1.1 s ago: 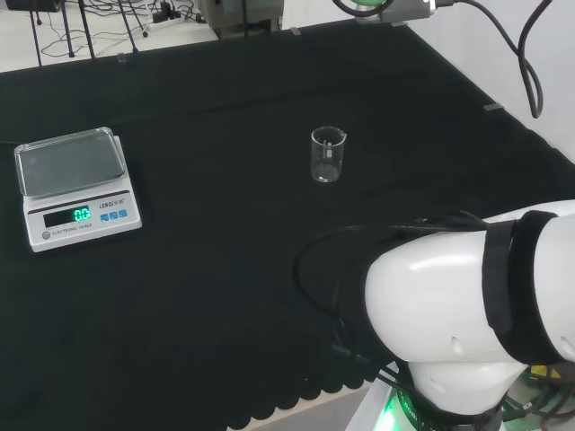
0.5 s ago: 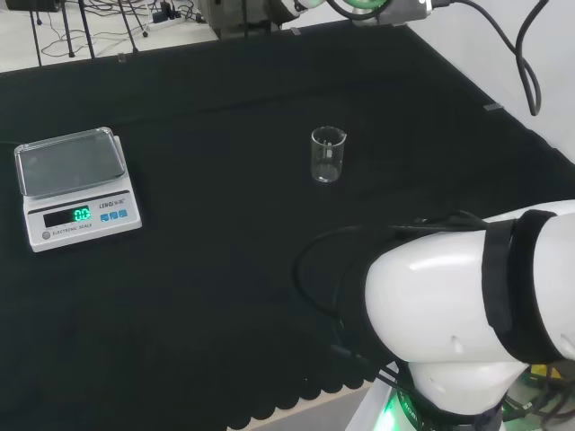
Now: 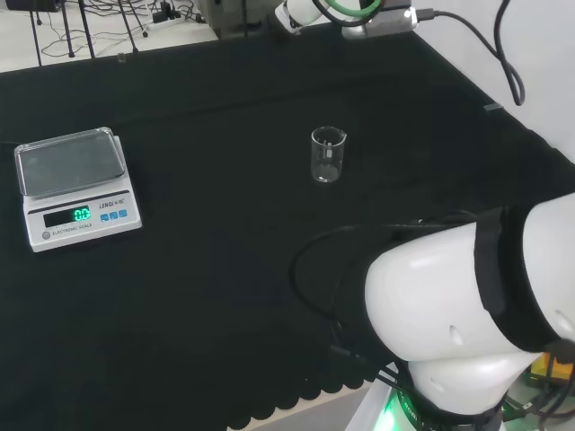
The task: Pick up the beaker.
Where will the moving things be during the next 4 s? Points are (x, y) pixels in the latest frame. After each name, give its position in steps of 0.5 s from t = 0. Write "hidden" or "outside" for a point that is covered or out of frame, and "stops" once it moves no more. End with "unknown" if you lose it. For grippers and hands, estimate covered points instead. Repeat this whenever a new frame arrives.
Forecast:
robot's hand: outside (288, 10) (293, 49) (308, 84) (311, 117) (313, 135) (313, 143) (323, 162) (316, 160)

